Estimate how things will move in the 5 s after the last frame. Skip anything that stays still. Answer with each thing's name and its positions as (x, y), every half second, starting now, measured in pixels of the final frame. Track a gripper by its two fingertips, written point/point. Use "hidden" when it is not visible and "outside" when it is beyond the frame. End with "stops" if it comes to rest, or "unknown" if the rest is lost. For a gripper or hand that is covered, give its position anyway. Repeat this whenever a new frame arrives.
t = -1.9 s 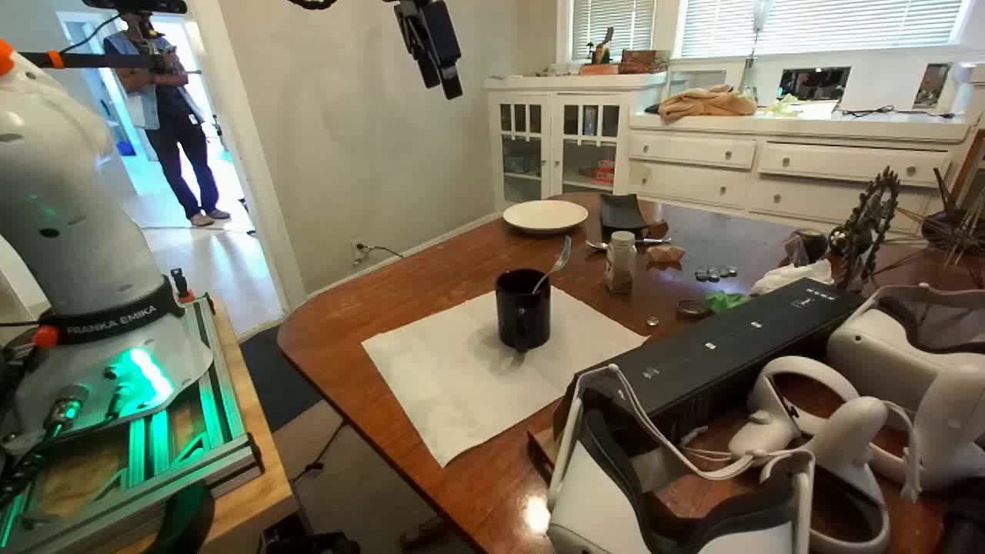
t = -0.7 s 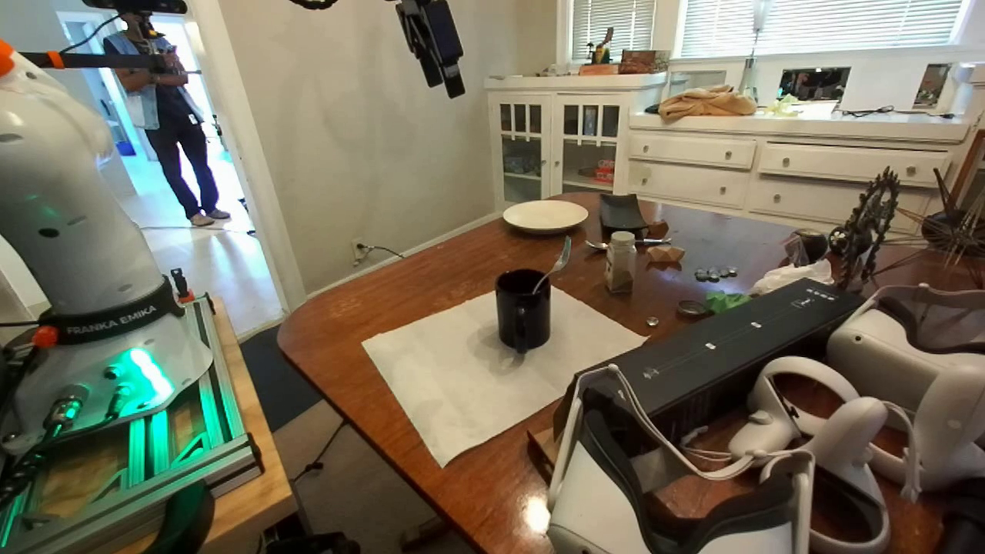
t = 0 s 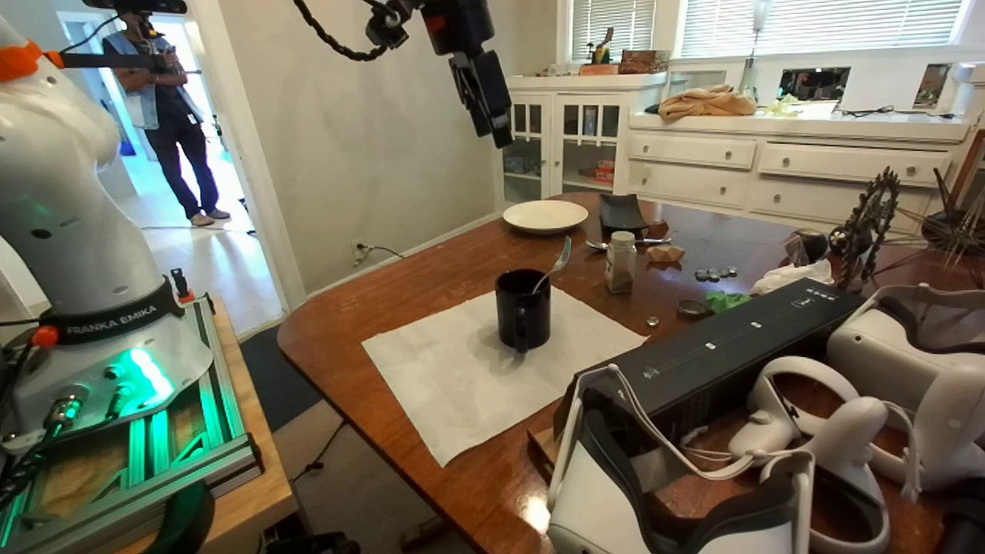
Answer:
metal fork: (540, 283) (540, 283) (540, 283) (540, 283) (540, 283) (540, 283) (540, 283) (540, 283) (537, 280) (525, 247) (539, 273)
gripper: (505, 146)/(485, 136) (527, 203)/(512, 188) (542, 234)/(531, 220) (550, 235)/(539, 222) (545, 246)/(532, 232) (549, 262)/(534, 248) (561, 272)/(545, 257) (561, 277)/(554, 270) (559, 272)/(554, 267) (538, 232)/(534, 227) (540, 166)/(537, 163)

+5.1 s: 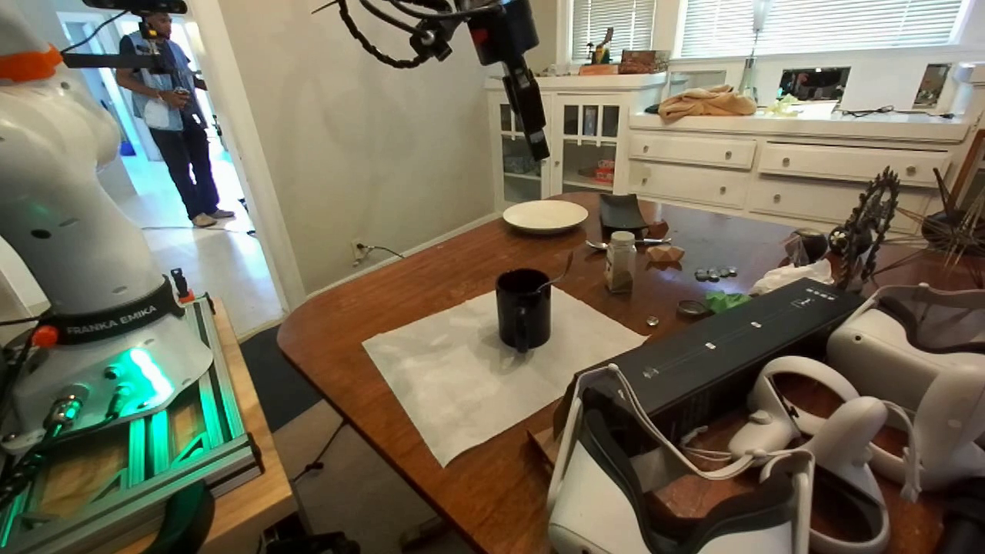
metal fork: (545, 285) (545, 285) (545, 285) (545, 285) (545, 285) (545, 285) (545, 285) (545, 285) (542, 282) (527, 263) (512, 217)
black mug: (523, 309) (523, 309) (523, 309) (523, 309) (523, 309) (523, 309) (523, 309) (523, 309) (523, 309) (514, 311) (497, 311)
white paper towel: (491, 360) (491, 360) (491, 360) (491, 360) (491, 360) (491, 360) (491, 360) (491, 360) (492, 361) (483, 364) (467, 365)
gripper: (543, 159)/(539, 155) (529, 196)/(523, 186) (520, 247)/(516, 228) (552, 247)/(525, 241) (627, 216)/(572, 228) (621, 228)/(565, 237) (603, 251)/(546, 253) (588, 264)/(554, 264) (576, 266)/(569, 266) (548, 247)/(546, 247) (533, 187)/(531, 186)

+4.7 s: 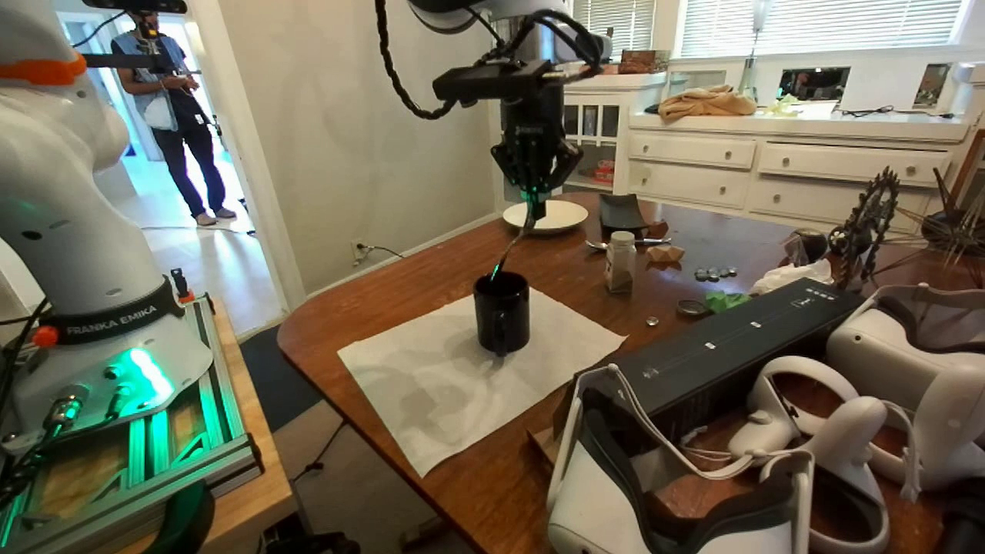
metal fork: (514, 242) (512, 199) (531, 211) (569, 235) (600, 255) (584, 264) (560, 272) (552, 275) stops
gripper: (538, 220)/(536, 220) (536, 170)/(534, 170) (550, 202)/(549, 201) (590, 240)/(589, 238) (612, 241)/(611, 240) (602, 265)/(601, 263) (586, 281)/(582, 273) (598, 309)/(576, 278) (590, 275)/(543, 248) (545, 272)/(486, 266) (543, 267)/(483, 267)

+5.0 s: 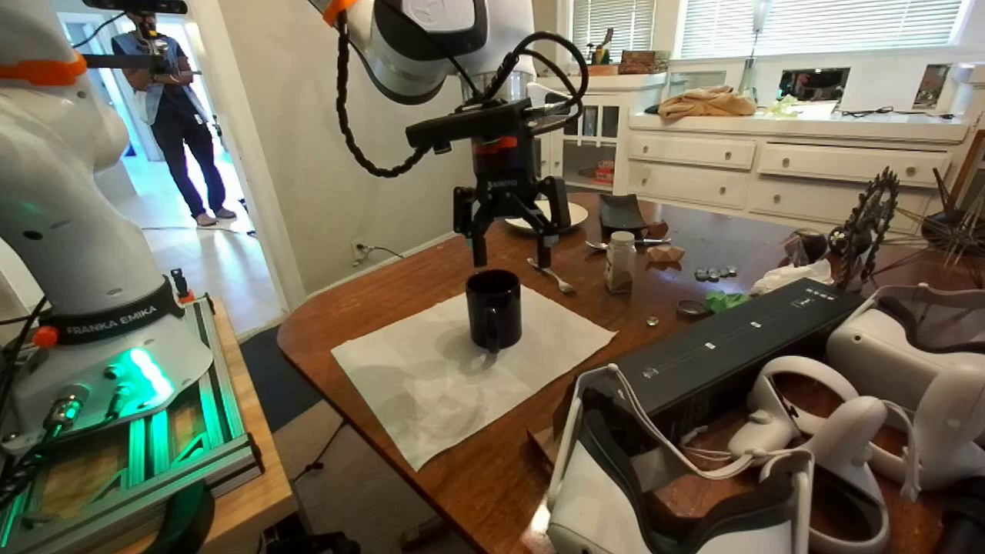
black mug: (494, 309) (494, 309) (494, 309) (494, 309) (494, 309) (495, 310) (506, 311) (512, 297) (521, 273) (540, 226) (554, 194)
gripper: (543, 267)/(483, 267) (528, 272)/(466, 279) (498, 287)/(438, 303) (504, 299)/(446, 312) (518, 309)/(461, 319) (518, 317)/(483, 323) (509, 324)/(496, 326) (510, 318)/(498, 320) (524, 275)/(511, 278) (543, 219)/(531, 223) (553, 189)/(542, 193)

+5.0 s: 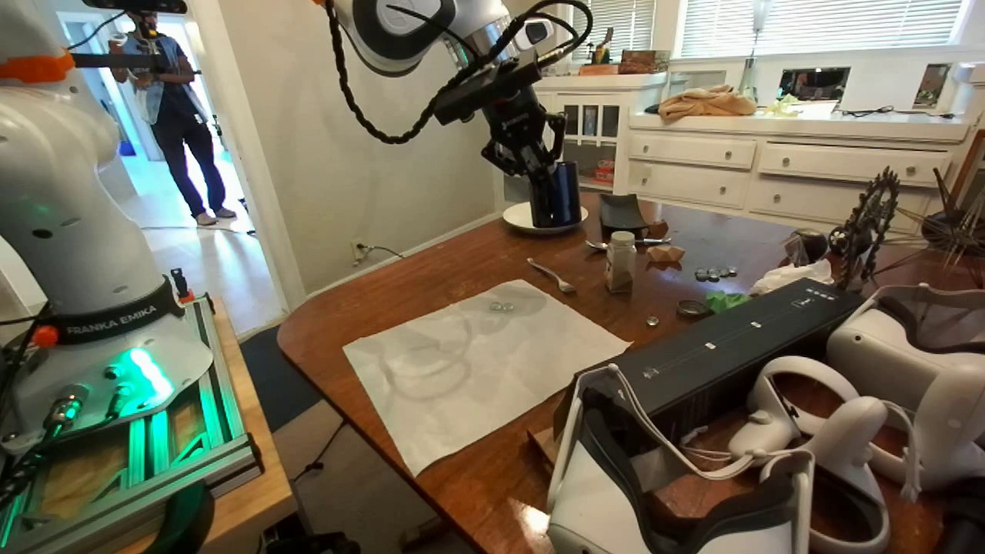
black mug: (554, 194) (561, 181) (580, 129) (574, 138) (569, 147) (563, 156) (562, 164) (560, 171) (560, 176) (559, 183) (557, 188)
gripper: (553, 189)/(542, 193) (561, 174)/(550, 178) (584, 119)/(574, 124) (583, 119)/(574, 124) (586, 124)/(577, 129) (572, 141)/(564, 146) (567, 151)/(560, 155) (568, 149)/(561, 153) (568, 149)/(562, 153) (566, 157)/(561, 160) (565, 165)/(560, 167)

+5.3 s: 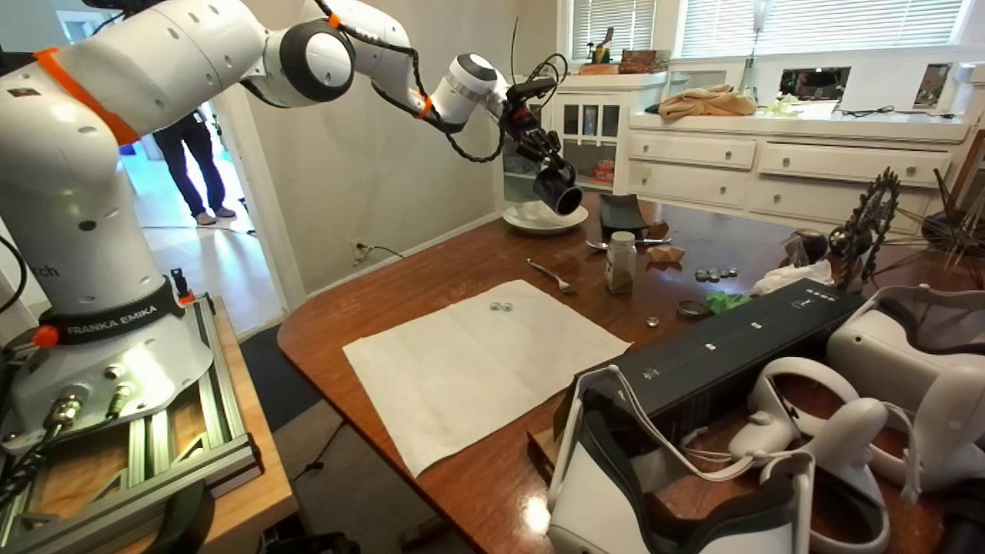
gripper: (564, 165)/(559, 167) (562, 165)/(558, 167) (561, 175)/(556, 177) (556, 167)/(552, 168) (546, 159)/(542, 159) (546, 168)/(543, 166) stops

